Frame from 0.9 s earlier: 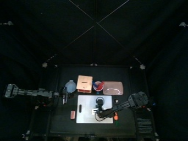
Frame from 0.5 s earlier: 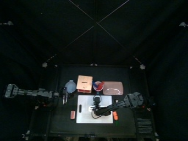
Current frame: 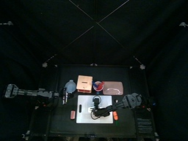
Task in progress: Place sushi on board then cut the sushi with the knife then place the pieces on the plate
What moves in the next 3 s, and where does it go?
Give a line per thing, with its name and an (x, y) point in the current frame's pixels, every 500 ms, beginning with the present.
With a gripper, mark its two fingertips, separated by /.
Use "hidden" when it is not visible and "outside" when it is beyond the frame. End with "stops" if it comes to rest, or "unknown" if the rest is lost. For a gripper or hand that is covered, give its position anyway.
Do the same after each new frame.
robot's right gripper: (94, 108)/(100, 108) (95, 107)/(101, 106) (96, 103)/(101, 99) (100, 88)/(105, 84) (103, 84)/(106, 79) (101, 83)/(103, 79) (102, 85)/(104, 80)

